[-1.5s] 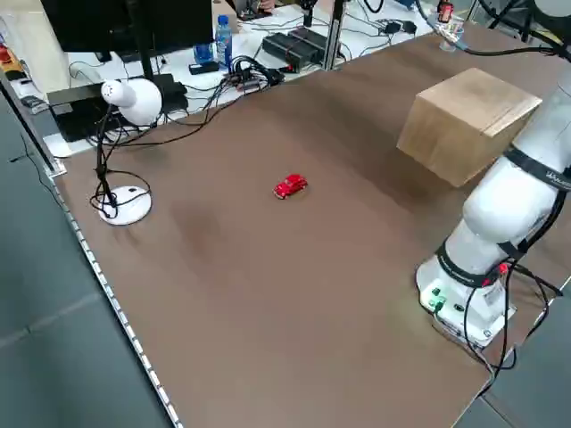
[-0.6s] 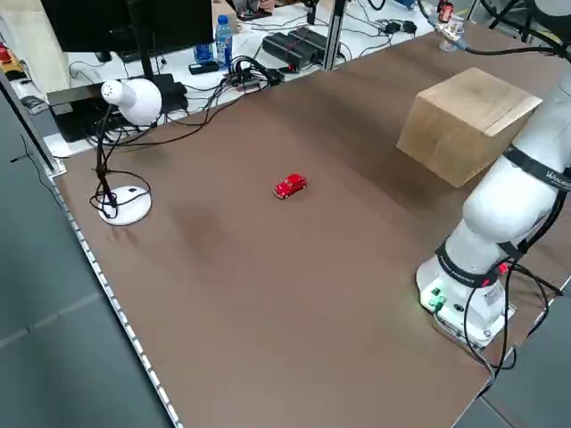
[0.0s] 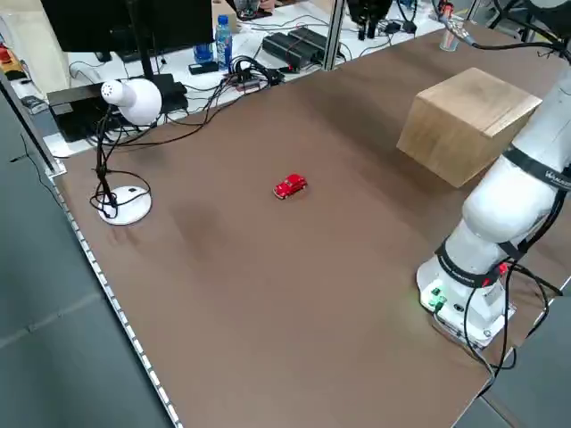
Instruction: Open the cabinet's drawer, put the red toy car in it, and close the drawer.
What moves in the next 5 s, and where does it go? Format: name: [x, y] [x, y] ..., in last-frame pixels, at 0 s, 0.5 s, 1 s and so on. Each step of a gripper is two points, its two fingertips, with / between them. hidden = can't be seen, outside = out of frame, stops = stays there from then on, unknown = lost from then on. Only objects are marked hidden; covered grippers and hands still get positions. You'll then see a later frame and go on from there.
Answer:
black robot gripper: [361, 39]/[371, 37] [384, 54]/[391, 52] [406, 70]/[411, 67] [417, 79]/[421, 77] [421, 85]/[424, 82] [425, 91]/[428, 88] [423, 89]/[432, 88] [422, 87]/[435, 87] [421, 86]/[437, 86] [422, 87]/[435, 87] [423, 90]/[432, 88]

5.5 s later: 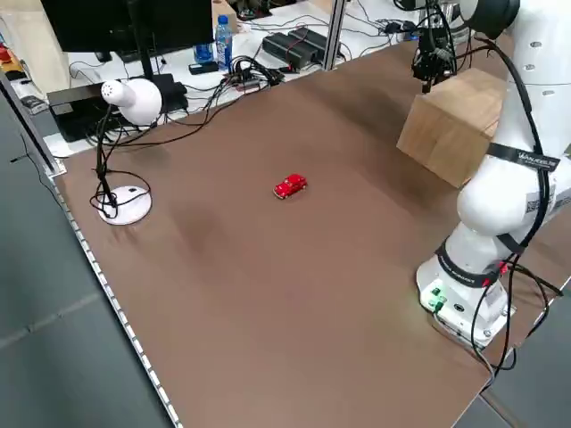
black robot gripper: [425, 93]/[428, 90] [425, 93]/[428, 90] [425, 93]/[428, 90] [425, 93]/[428, 90] [425, 93]/[428, 90] [425, 93]/[428, 90] [425, 93]/[428, 90] [424, 92]/[427, 90] [423, 92]/[426, 90] [422, 92]/[426, 90] [403, 84]/[407, 82]

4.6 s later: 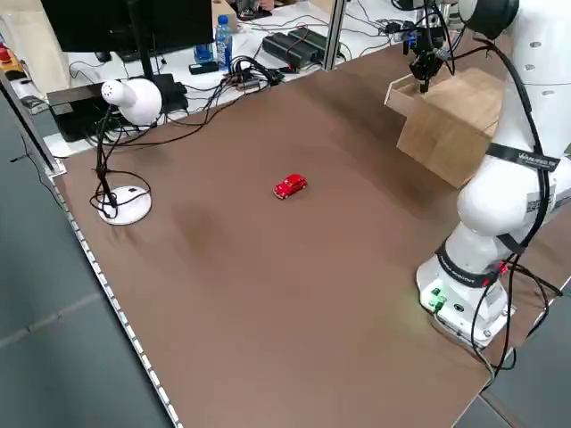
red toy car: [291, 186] [291, 186] [291, 186] [291, 186] [291, 186] [291, 186] [291, 186] [295, 174] [306, 144] [318, 114] [349, 88]
black robot gripper: [422, 92]/[426, 90] [398, 82]/[403, 79] [375, 71]/[380, 69] [350, 79]/[356, 76] [325, 115]/[330, 110] [299, 151]/[304, 144] [293, 169]/[304, 171] [294, 168]/[307, 175] [305, 138]/[318, 144] [316, 109]/[328, 114] [348, 84]/[359, 88]

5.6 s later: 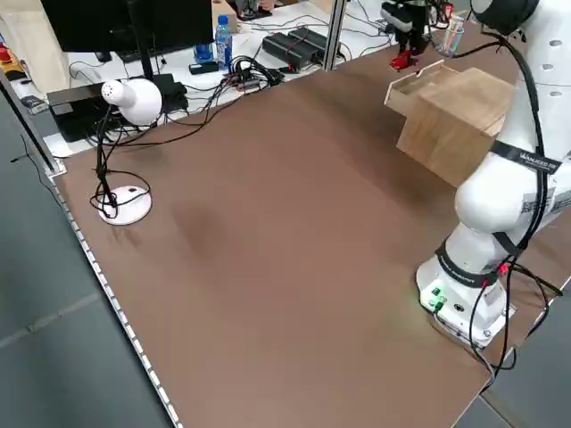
red toy car: [404, 61] [413, 71] [423, 82] [425, 89] [422, 92] [422, 92] [422, 92] [422, 92] [422, 92] hidden hidden
black robot gripper: [402, 57]/[414, 62] [411, 68]/[423, 72] [419, 79]/[431, 83] [421, 80]/[436, 84] [415, 71]/[434, 77] [398, 57]/[408, 58] [387, 48]/[391, 44] [403, 55]/[408, 52] [420, 62]/[424, 59] [429, 67]/[434, 65] [434, 70]/[439, 68]

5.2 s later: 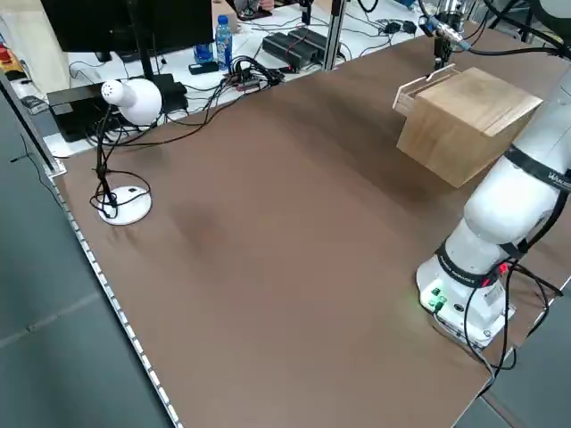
black robot gripper: [436, 71]/[441, 70] [443, 75]/[447, 72] [450, 77]/[454, 74] [451, 66]/[455, 63] [447, 46]/[451, 44] [443, 26]/[447, 24] outside outside outside outside outside

